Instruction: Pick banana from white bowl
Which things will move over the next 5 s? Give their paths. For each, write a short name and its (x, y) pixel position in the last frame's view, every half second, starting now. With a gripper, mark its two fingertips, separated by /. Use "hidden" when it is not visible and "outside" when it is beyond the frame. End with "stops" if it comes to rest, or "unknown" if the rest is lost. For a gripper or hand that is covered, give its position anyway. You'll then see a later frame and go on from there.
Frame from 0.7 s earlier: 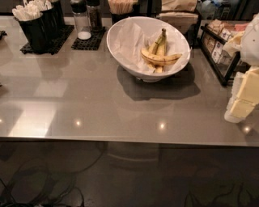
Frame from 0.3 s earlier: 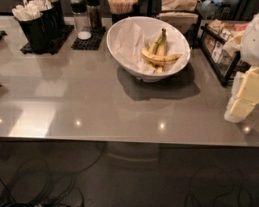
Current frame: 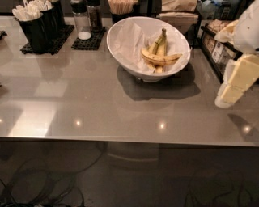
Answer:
white gripper with yellow fingers: (221, 105)/(216, 38) (195, 79)/(188, 23) (183, 68)/(177, 18) (177, 66)/(174, 19) (166, 63)/(163, 21) (157, 61)/(154, 22) (154, 58)/(152, 31) (149, 56)/(148, 42) (147, 61)/(148, 48) (146, 65)/(149, 52) (147, 63)/(149, 52)

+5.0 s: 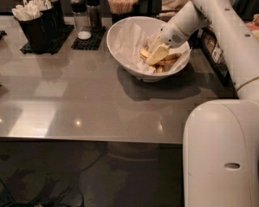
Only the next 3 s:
spotted yellow banana: (159, 59) (154, 50) (154, 47) (157, 46) (163, 48) (171, 49) (182, 48)
white gripper with yellow fingers: (147, 63)/(149, 52) (148, 54)/(149, 44) (152, 51)/(152, 41) (159, 51)/(158, 42) (166, 55)/(166, 45) (175, 60)/(176, 49) (185, 63)/(187, 51)

